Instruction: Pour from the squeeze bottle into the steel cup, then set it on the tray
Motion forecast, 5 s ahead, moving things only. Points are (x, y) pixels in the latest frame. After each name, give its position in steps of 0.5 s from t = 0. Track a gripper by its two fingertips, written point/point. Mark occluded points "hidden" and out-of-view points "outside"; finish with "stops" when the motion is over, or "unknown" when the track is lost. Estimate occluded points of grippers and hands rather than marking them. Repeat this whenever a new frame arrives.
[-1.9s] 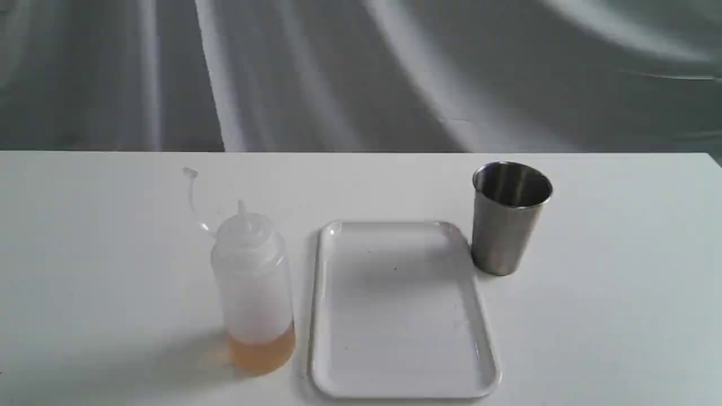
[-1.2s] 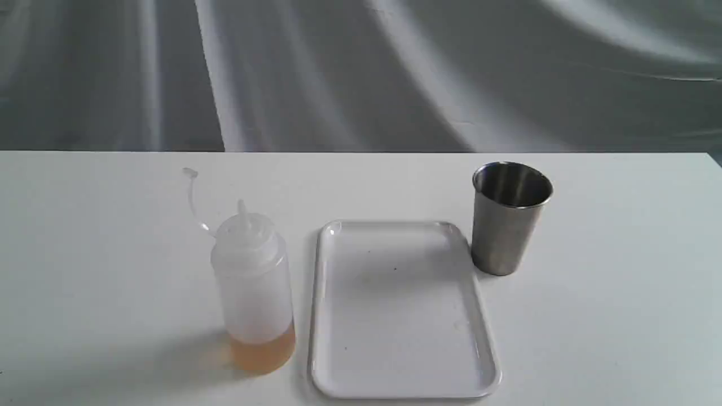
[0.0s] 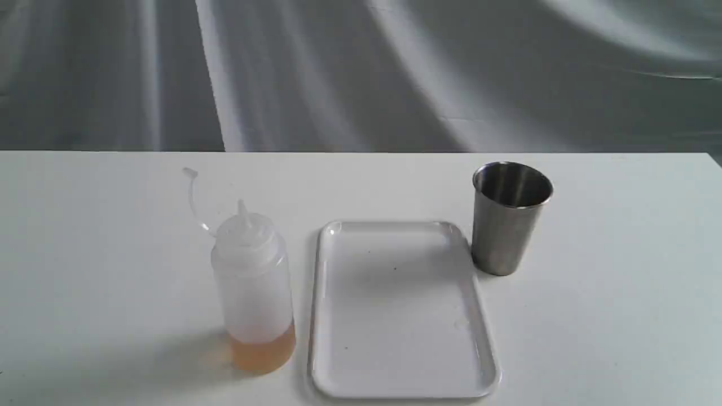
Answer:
robot's right gripper: outside outside (640, 65)/(641, 64) (407, 188)/(407, 188) (333, 317)/(333, 317) (299, 362)/(299, 362) (287, 360)/(308, 338) (255, 393)/(335, 312) (226, 354)/(305, 283) (216, 307)/(292, 248) (208, 300)/(285, 246)

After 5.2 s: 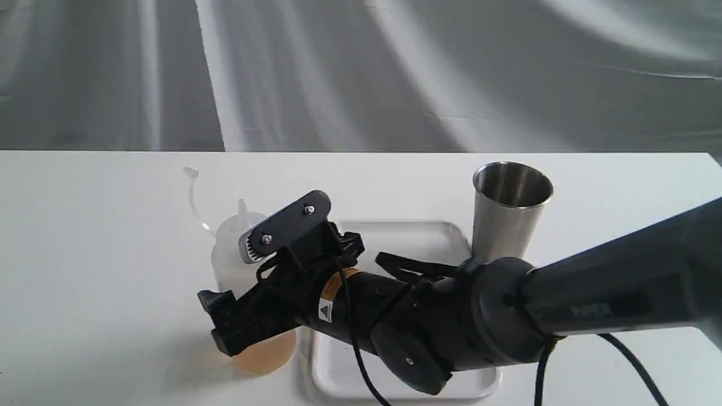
translucent squeeze bottle: (254, 292) (261, 283) (288, 217) (456, 152) (648, 147) (699, 178) (685, 157) (673, 160) (661, 145) (642, 129) (644, 124)
robot's right gripper: (209, 300)/(284, 247) (221, 283)/(275, 258) (251, 215)/(307, 190) (427, 128)/(487, 107) (613, 139)/(688, 118) (655, 167)/outside (644, 154)/(711, 122) (635, 182)/(691, 144) (616, 129)/(660, 79) (612, 145)/(644, 90) (616, 143)/(646, 86)

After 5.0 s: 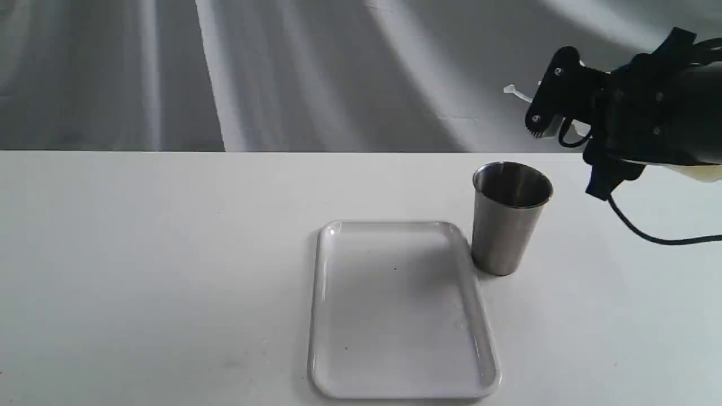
translucent squeeze bottle: (644, 124) (640, 123) (648, 138) (646, 133) (644, 129) (642, 124) (639, 118) (637, 114) stops
robot's right gripper: (616, 143)/(646, 86) (615, 143)/(644, 85) (625, 166)/(651, 107) (621, 165)/(647, 106) (626, 161)/(647, 100) (639, 138)/(647, 74) (645, 129)/(641, 65) (649, 118)/(638, 55) (653, 114)/(633, 54) stops

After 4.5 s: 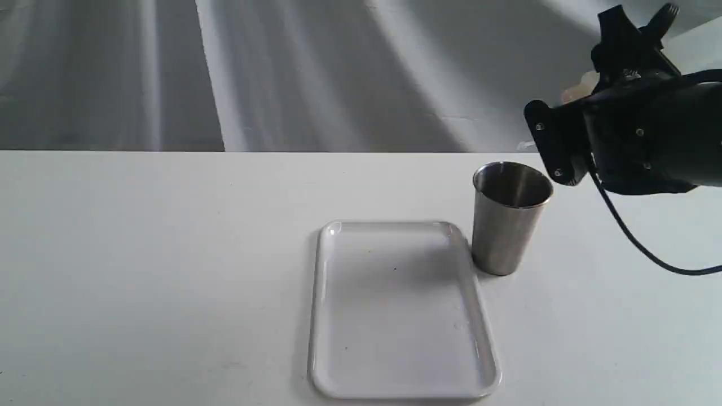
translucent squeeze bottle: (635, 113) (634, 112) (633, 112) (632, 111) (631, 111) (629, 111) (637, 113) (648, 106) (658, 99) (632, 92) (554, 54)
robot's right gripper: (654, 112)/(632, 52) (656, 111)/(631, 52) (657, 110)/(629, 53) (657, 110)/(629, 53) (660, 109)/(627, 55) (654, 109)/(620, 55) (656, 110)/(642, 47) (648, 118)/(653, 53) (635, 118)/(667, 56) (590, 105)/(649, 60) (501, 53)/(562, 12)

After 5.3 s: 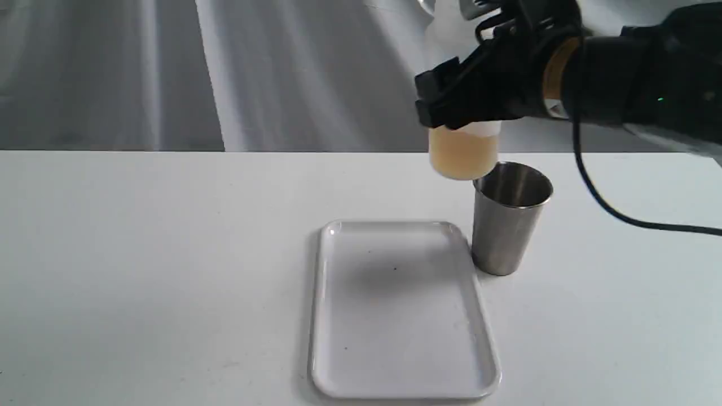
translucent squeeze bottle: (463, 86) (392, 181) (382, 215) (390, 225) (395, 231) (400, 235) (405, 240) (412, 240) stops
robot's right gripper: (415, 91)/(470, 67) (348, 190)/(394, 167) (348, 220)/(392, 196) (353, 222)/(398, 199) (361, 231)/(406, 207) (363, 230)/(409, 209) (359, 240)/(421, 211) (358, 187)/(424, 156) (396, 140)/(475, 101) (610, 135)/(626, 127) outside

